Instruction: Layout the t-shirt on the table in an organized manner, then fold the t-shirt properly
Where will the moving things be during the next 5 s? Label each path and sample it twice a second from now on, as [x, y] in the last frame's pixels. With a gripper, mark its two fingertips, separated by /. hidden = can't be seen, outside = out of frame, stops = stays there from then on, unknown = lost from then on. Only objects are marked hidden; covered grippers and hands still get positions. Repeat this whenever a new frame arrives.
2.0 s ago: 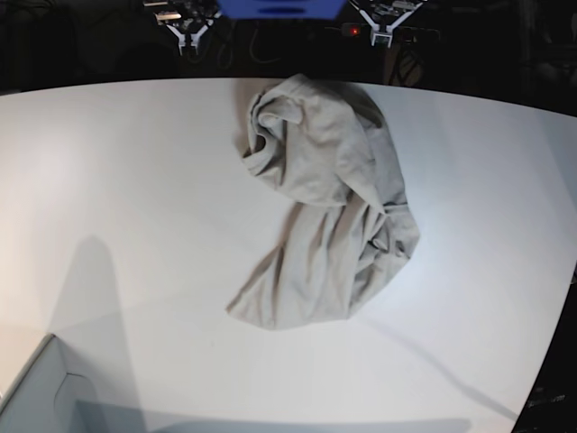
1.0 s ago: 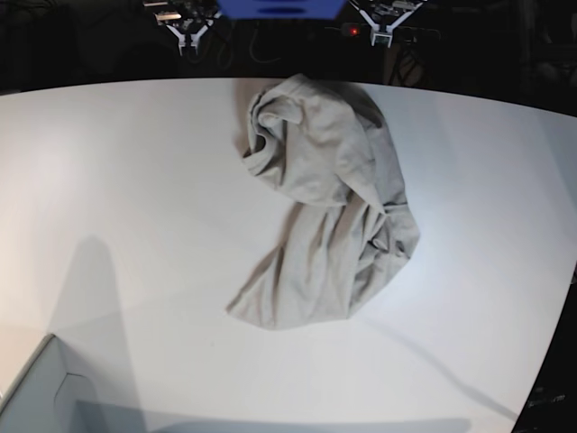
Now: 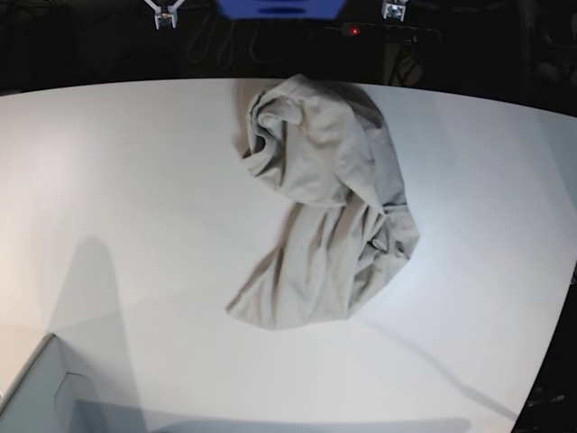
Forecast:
grey t-shirt: [330, 206] [330, 206] [330, 206] [330, 206] [330, 206] [330, 206] [328, 209] [312, 226] [279, 244] [277, 239] [278, 235]
robot's left gripper: outside [402, 35]/[402, 35] [461, 129]/[437, 131] [466, 161]/[443, 163] [462, 165]/[438, 163] [473, 153]/[450, 155] [473, 155]/[450, 156] [473, 152]/[449, 154] [462, 158]/[429, 163] [399, 176]/[365, 182] [374, 208]/[373, 208]
robot's right gripper: outside [130, 39]/[129, 39] [117, 110]/[116, 110] [191, 166]/[189, 166] [218, 167]/[194, 171] [263, 159]/[233, 168] [269, 154]/[251, 160] [200, 243]/[196, 244] [111, 268]/[107, 268] [112, 241]/[108, 241] [96, 226]/[93, 227]

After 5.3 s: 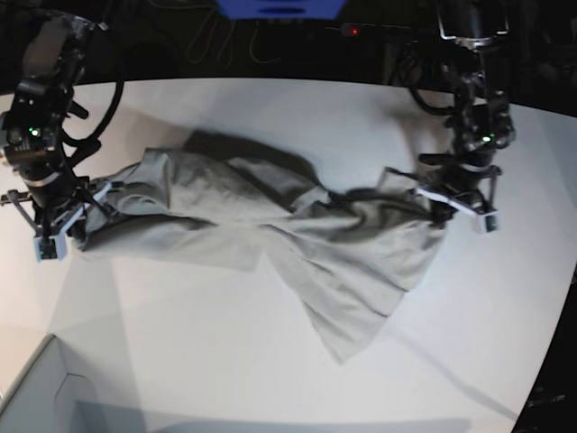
grey t-shirt: [279, 232] [289, 229] [290, 241] [278, 254] [279, 255] [279, 255] [279, 255] [279, 255] [293, 249] [301, 243] [311, 238]
robot's left gripper: [435, 215]/[434, 215] [533, 204]/[532, 205] [527, 232]/[526, 233] [509, 294]/[484, 303] [520, 250]/[496, 263] [513, 243]/[494, 259] [498, 255]/[476, 268] [488, 259]/[488, 259] [524, 237]/[523, 237] [521, 195]/[521, 195] [512, 149]/[512, 149]
robot's right gripper: [83, 232]/[80, 232] [81, 270]/[78, 270] [101, 353]/[98, 353] [107, 345]/[104, 345] [104, 326]/[84, 327] [137, 245]/[115, 248] [174, 197]/[152, 203] [234, 161]/[214, 171] [255, 158]/[230, 169] [219, 163]/[193, 171] [211, 158]/[186, 165]

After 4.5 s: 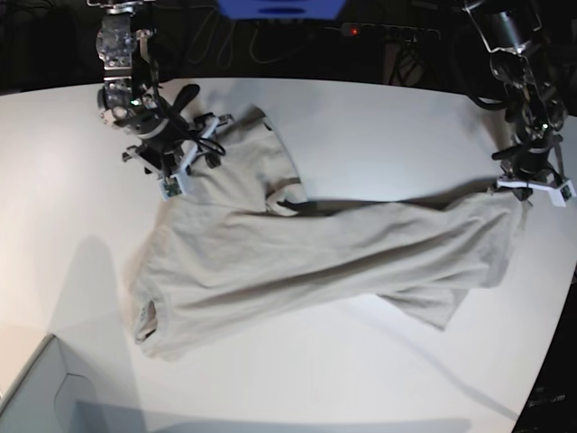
grey t-shirt: [301, 243] [311, 238] [311, 227] [297, 224] [291, 238] [297, 256] [299, 309] [295, 353] [310, 360] [326, 351] [328, 337]
robot's left gripper: [521, 195]/[521, 195] [512, 149]/[512, 149] [512, 147]/[512, 147] [532, 198]/[532, 198] [537, 212]/[536, 212] [519, 299]/[519, 299] outside outside outside outside [570, 417]/[570, 417]
robot's right gripper: [219, 163]/[193, 171] [211, 158]/[186, 165] [201, 160]/[199, 161] [139, 195]/[137, 196] [103, 211]/[101, 211] [88, 285]/[86, 285] [31, 360]/[29, 360] outside outside outside outside

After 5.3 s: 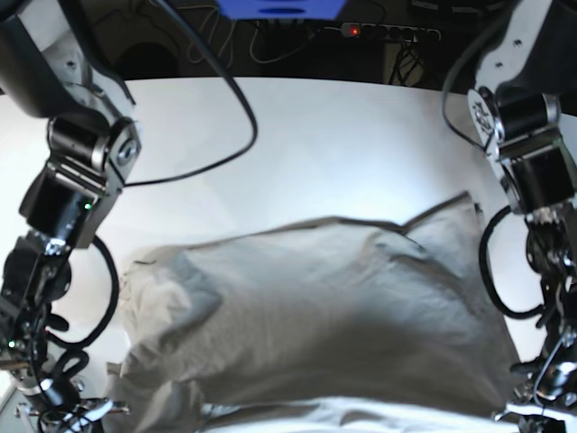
grey t-shirt: [319, 330] [284, 323] [281, 313] [281, 312] [281, 312] [282, 311] [291, 302] [299, 293] [304, 289] stops
robot's left gripper: [531, 430]/[530, 430] [504, 431]/outside [491, 402]/[467, 414] [511, 273]/[483, 290] [482, 255]/[456, 274] [453, 265]/[453, 265] [483, 268]/[482, 268] [499, 267]/[498, 268] [505, 251]/[504, 251] [509, 244]/[508, 244] [507, 242]/[507, 243]
robot's right gripper: outside [92, 431]/[88, 431] [99, 403]/[74, 404] [116, 305]/[88, 312] [87, 254]/[58, 258] [80, 231]/[53, 235] [85, 243]/[59, 245] [146, 241]/[123, 246] [168, 251]/[146, 254] [180, 255]/[158, 256] [170, 262]/[148, 264]

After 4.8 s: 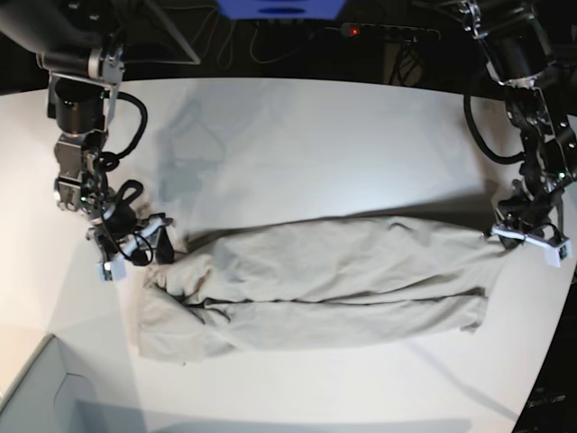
grey t-shirt: [307, 287] [307, 287] [310, 287] [322, 284] [327, 283] [327, 283] [327, 283] [327, 283] [327, 283] [327, 282] [319, 275]
robot's left gripper: [507, 242]/[507, 243] [507, 242]/[506, 243] [512, 243]/[512, 244] [522, 244]/[521, 245] [522, 244]/[521, 245] [523, 241]/[522, 242] [522, 242]/[521, 243] [522, 242]/[521, 243] [522, 242]/[521, 243] [522, 242]/[521, 243] [521, 236]/[520, 236]
robot's right gripper: [170, 260]/[148, 261] [170, 262]/[148, 263] [171, 270]/[149, 272] [193, 256]/[172, 257] [210, 249]/[208, 249] [151, 261]/[149, 262] [165, 247]/[154, 249] [181, 256]/[163, 256] [208, 252]/[188, 256] [205, 257]/[203, 257] [168, 248]/[166, 249]

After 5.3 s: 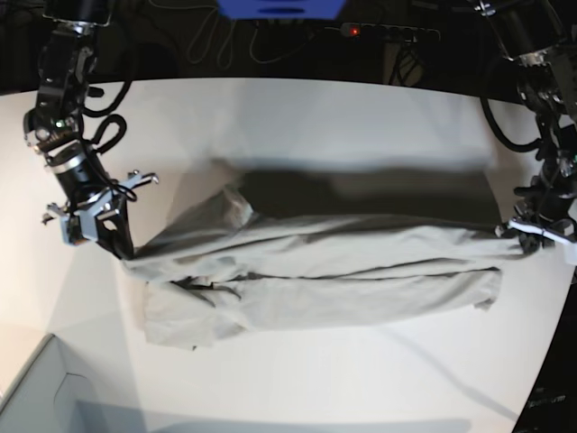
grey t-shirt: [310, 270] [298, 262] [299, 258] stops
robot's left gripper: [529, 244]/[528, 244] [524, 243]/[524, 243] [498, 218]/[482, 229] [521, 187]/[498, 207] [515, 190]/[493, 210] [509, 194]/[485, 213] [509, 193]/[486, 212] [509, 191]/[486, 210] [507, 192]/[489, 207] [507, 192]/[489, 207] [509, 206]/[491, 221]
robot's right gripper: [131, 254]/[128, 255] [113, 240]/[110, 241] [130, 253]/[128, 254] [133, 250]/[130, 250] [134, 238]/[131, 238] stops

